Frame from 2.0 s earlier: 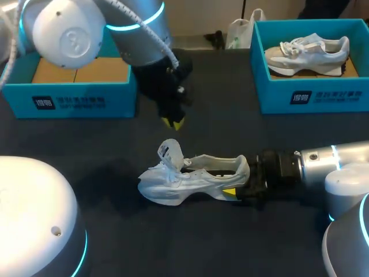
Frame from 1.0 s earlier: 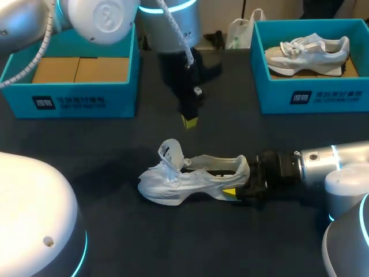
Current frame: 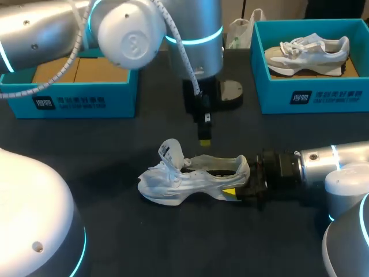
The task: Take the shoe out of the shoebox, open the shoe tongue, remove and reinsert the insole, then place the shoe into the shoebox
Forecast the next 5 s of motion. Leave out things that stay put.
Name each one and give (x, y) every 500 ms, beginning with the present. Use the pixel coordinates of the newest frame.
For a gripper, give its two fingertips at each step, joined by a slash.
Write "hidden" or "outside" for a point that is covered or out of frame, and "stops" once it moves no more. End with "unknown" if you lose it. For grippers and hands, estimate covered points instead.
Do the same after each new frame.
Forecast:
robot's left gripper: (206, 144)/(206, 144) (206, 151)/(206, 151) (209, 159)/(209, 159) (214, 169)/(214, 169) (209, 176)/(209, 176) (204, 184)/(203, 185) (203, 183)/(202, 191) (203, 181)/(203, 191) (202, 179)/(203, 187) (202, 175)/(202, 182) (202, 175)/(202, 177)

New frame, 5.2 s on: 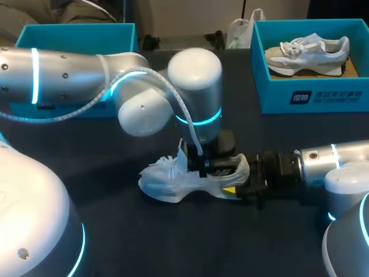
blue and black insole: (195, 176) (194, 172) (195, 168) (202, 166) (204, 168) (206, 168) (206, 168) (207, 167) (208, 167) stops
robot's left gripper: (202, 172)/(202, 174) (200, 165)/(200, 167) (201, 161)/(202, 163) (214, 155)/(215, 161) (212, 145)/(217, 173) (216, 151)/(221, 176) (222, 156)/(225, 172) (225, 160)/(227, 167) (227, 156)/(227, 157) (223, 154)/(229, 171) (223, 155)/(229, 172)

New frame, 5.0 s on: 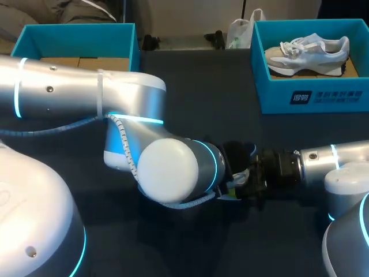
blue and black insole: (209, 166) (209, 166) (213, 164) (225, 155) (238, 141) (244, 124) (242, 108) (238, 86) (223, 63) (209, 52) (197, 52)
robot's left gripper: (223, 155)/(229, 172) (220, 155)/(226, 170) (225, 162)/(226, 164) (240, 149)/(241, 150) (255, 136)/(256, 137) (266, 113)/(267, 114) (259, 110)/(259, 112) (258, 80)/(258, 81) (235, 57)/(236, 59) (217, 46)/(217, 47) (209, 39)/(209, 41)

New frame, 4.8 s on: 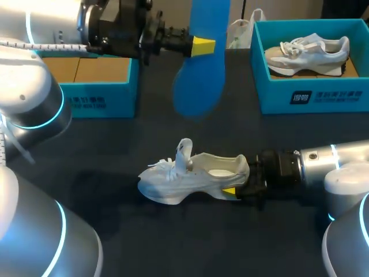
blue and black insole: (203, 50) (185, 53) (173, 54) (174, 59) (176, 66) (181, 71) (187, 76) (190, 78) stops
robot's left gripper: (214, 44)/(214, 46) (195, 42)/(195, 43) (182, 39)/(182, 40) (184, 44)/(184, 45) (189, 57)/(189, 57) (193, 60)/(193, 61) (200, 64)/(200, 65) (203, 67)/(203, 67) stops
robot's right gripper: (223, 191)/(223, 170) (223, 191)/(223, 170) (223, 191)/(223, 170) (223, 191)/(223, 170) (223, 191)/(223, 170) (223, 191)/(223, 170) (223, 191)/(223, 170) (223, 193)/(224, 170) (231, 194)/(232, 170) (238, 190)/(242, 166) (236, 182)/(240, 157)

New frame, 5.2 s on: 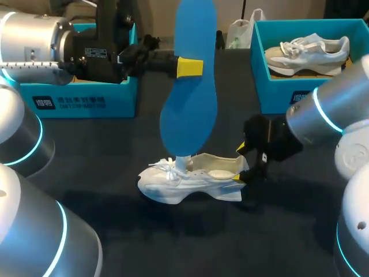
white sneaker: (193, 178) (193, 178) (193, 178) (193, 178) (193, 178) (193, 178) (193, 179) (191, 174) (189, 169) (189, 165) (192, 164)
robot's right gripper: (235, 180)/(239, 155) (235, 176)/(240, 151) (232, 176)/(235, 150) (226, 169)/(228, 143) (216, 166)/(217, 141) (213, 173)/(215, 148) (213, 171)/(214, 156) (213, 164)/(213, 163) (212, 166)/(212, 165) (208, 168)/(209, 167) (209, 172)/(210, 172)

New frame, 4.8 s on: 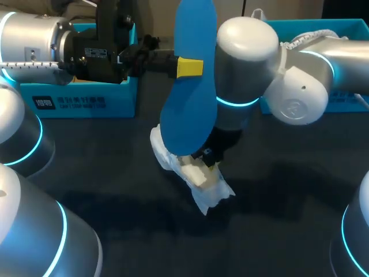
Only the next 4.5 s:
white sneaker: (190, 164) (195, 163) (200, 164) (204, 165) stops
robot's right gripper: (210, 169)/(211, 168) (211, 175)/(212, 175) (215, 179)/(216, 179) (219, 183)/(220, 183) (207, 175)/(228, 175) (219, 169)/(246, 171) (227, 131)/(249, 143) (237, 122)/(255, 137) (235, 103)/(247, 124) (236, 95)/(245, 120)

